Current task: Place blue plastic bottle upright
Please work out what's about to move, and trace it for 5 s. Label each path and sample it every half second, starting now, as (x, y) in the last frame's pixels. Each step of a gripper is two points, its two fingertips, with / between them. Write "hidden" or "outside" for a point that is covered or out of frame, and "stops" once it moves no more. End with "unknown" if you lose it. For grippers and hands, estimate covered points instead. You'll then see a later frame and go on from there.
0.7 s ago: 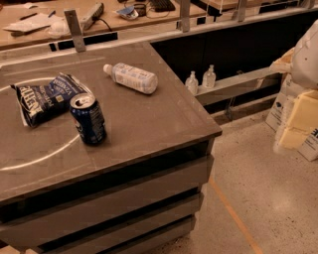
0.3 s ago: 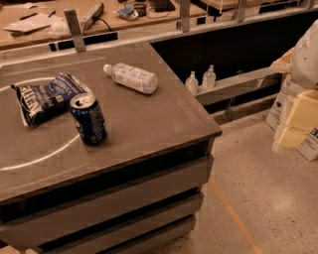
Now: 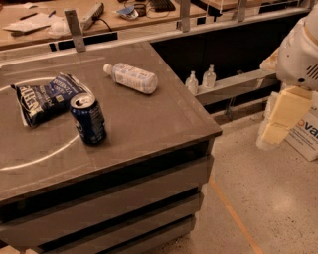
clear plastic bottle with white cap: (132, 78) (132, 78) (132, 78) (132, 78) (132, 78) (132, 78) (132, 78) (132, 78) (129, 80) (124, 81) (120, 78)
robot gripper with yellow fingers: (262, 147)/(262, 135) (224, 119)/(225, 107) (203, 105)/(205, 93) (189, 96)/(192, 85) (173, 90)/(176, 79) (156, 87)/(159, 75) (139, 87)/(143, 74) (123, 88)/(127, 74) (115, 87)/(121, 74) (112, 87)/(118, 75) (108, 83)/(113, 73)

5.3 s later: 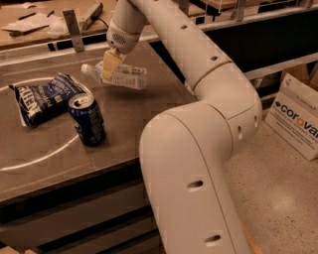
clear plastic bottle with white cap: (117, 75) (118, 62) (123, 53) (128, 51) (134, 53) (133, 56) (131, 59) (128, 62) (128, 64) (132, 64) (131, 63)
robot gripper with yellow fingers: (105, 80)/(110, 70) (106, 65)/(111, 55) (111, 54)/(116, 43) (120, 52)/(125, 40) (128, 55)/(132, 41) (127, 58)/(132, 45) (125, 61)/(130, 48) (123, 64)/(128, 52) (124, 65)/(129, 54) (134, 74)/(139, 55) (150, 81)/(151, 52)

